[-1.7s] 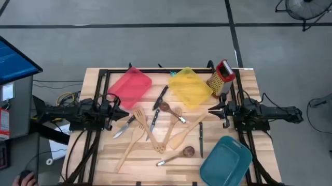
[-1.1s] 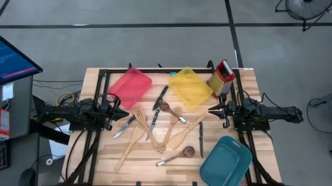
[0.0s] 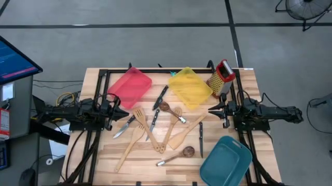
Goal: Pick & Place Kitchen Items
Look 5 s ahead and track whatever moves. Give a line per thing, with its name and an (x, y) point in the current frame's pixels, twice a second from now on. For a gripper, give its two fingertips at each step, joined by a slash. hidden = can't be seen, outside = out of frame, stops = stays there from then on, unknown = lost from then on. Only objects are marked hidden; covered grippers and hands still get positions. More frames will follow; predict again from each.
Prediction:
robot's left gripper: (129, 115)/(129, 115) (129, 115)/(129, 115) (128, 114)/(128, 114) (126, 110)/(126, 110) (127, 105)/(126, 105) (134, 111)/(133, 115) (144, 122)/(141, 129) (149, 132)/(145, 138) (153, 136)/(149, 141) (156, 138)/(152, 143) (155, 140)/(151, 145)

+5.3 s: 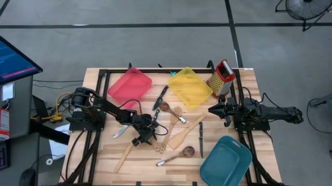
slotted wooden spatula: (146, 127) (146, 130) (146, 125) (135, 114) (109, 109) (98, 106) (99, 106) (114, 100) (132, 83) (138, 75) (134, 76)
robot's left gripper: (156, 141)/(151, 145) (155, 143)/(153, 144) (160, 135)/(158, 137) (151, 111)/(150, 114) (121, 104)/(119, 107) (102, 106)/(99, 109) (104, 106)/(101, 109) (125, 97)/(123, 100) (147, 69)/(148, 72) (148, 61)/(150, 63) (146, 63)/(147, 65)

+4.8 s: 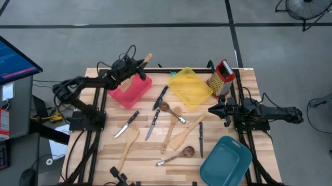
slotted wooden spatula: (135, 74) (133, 79) (132, 80) (132, 81) (131, 82) (131, 83) stops
robot's left gripper: (145, 61)/(147, 63) (143, 65)/(145, 67) (142, 66)/(144, 68) (142, 68)/(143, 69) (142, 70)/(143, 71) (142, 70)/(143, 71) (142, 70)/(143, 71) (142, 71)/(143, 73) (142, 72)/(143, 73) (141, 71)/(144, 74) (141, 64)/(146, 70)

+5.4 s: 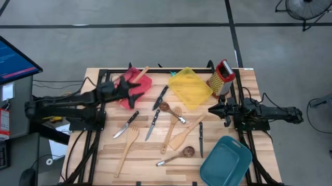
robot's left gripper: (141, 86)/(145, 94) (142, 106)/(144, 115) (138, 122)/(139, 130) (136, 122)/(138, 129) (133, 115)/(138, 122) (131, 114)/(136, 120) (130, 115)/(134, 119) (132, 117)/(133, 118) (134, 118)/(135, 119) (136, 119)/(137, 120) (139, 116)/(140, 117)

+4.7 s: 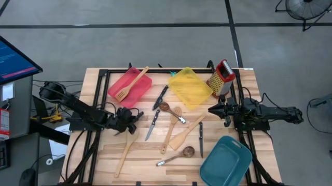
black-handled knife with wide silver blade: (129, 124) (131, 121) (133, 118) (133, 115) (129, 116) (126, 117) (126, 117) (130, 114) (136, 113) stops
robot's left gripper: (137, 118)/(138, 119) (141, 115)/(141, 116) (142, 112)/(141, 114) (137, 111)/(136, 112) (131, 111)/(129, 112) (130, 111)/(128, 112) (127, 114)/(125, 115) (133, 110)/(131, 111) (140, 106)/(139, 108) stops
robot's right gripper: (208, 111)/(208, 109) (208, 111)/(208, 109) (208, 111)/(208, 109) (208, 111)/(208, 109) (208, 111)/(208, 109) (208, 111)/(208, 109) (212, 106)/(211, 105) (214, 102)/(213, 100) (215, 100)/(214, 99) (204, 99)/(203, 97) (173, 103)/(173, 99)

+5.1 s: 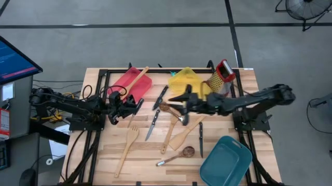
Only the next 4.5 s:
black-handled knife with wide silver blade: (136, 113) (136, 113) (138, 109) (139, 107) (140, 106) (141, 105) (142, 106) (144, 106) (158, 99) (187, 87)
robot's left gripper: (139, 108)/(137, 110) (140, 108)/(138, 110) (142, 104)/(141, 106) (142, 102)/(142, 104) (141, 99)/(141, 102) (145, 101)/(144, 104) (144, 101)/(144, 103) (144, 101)/(144, 104) (145, 98)/(144, 107) (146, 99)/(145, 108)
robot's right gripper: (166, 104)/(167, 99) (147, 100)/(150, 92) (147, 105)/(150, 95) (146, 101)/(150, 89) (143, 102)/(146, 90) (138, 103)/(142, 91) (139, 101)/(141, 94) (139, 100)/(140, 97) (152, 92)/(153, 89) (182, 75)/(184, 73)

